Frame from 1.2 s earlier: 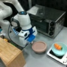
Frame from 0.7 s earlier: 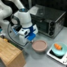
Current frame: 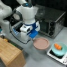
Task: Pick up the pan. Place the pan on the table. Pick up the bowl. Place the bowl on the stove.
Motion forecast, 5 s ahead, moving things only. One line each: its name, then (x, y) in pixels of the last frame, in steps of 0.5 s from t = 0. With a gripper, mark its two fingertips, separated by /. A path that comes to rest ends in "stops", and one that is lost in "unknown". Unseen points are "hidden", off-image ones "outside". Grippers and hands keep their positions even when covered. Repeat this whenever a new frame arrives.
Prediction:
pink pan with white handle: (40, 43) (41, 41) (41, 39) (41, 39) (41, 40) (41, 45) (41, 50) (42, 57) (42, 61) (42, 63) (42, 64)
gripper: (32, 39)/(33, 38) (32, 37)/(33, 35) (32, 35)/(34, 34) (32, 33)/(34, 32) (31, 35)/(33, 34) (31, 40)/(32, 38) (30, 44)/(31, 43) (30, 52)/(32, 50) (31, 56)/(33, 54) (31, 58)/(33, 57) (32, 63)/(34, 61)

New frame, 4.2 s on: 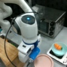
pink pan with white handle: (42, 62) (42, 63) (41, 65) (41, 66) stops
gripper: (31, 56)/(33, 54) (32, 61)/(33, 59) (33, 64)/(34, 62) (34, 66)/(35, 64) (34, 66)/(35, 65) outside/(36, 64) outside/(37, 62) outside/(38, 60) (32, 59)/(38, 51) (32, 50)/(38, 42) (34, 42)/(40, 36)

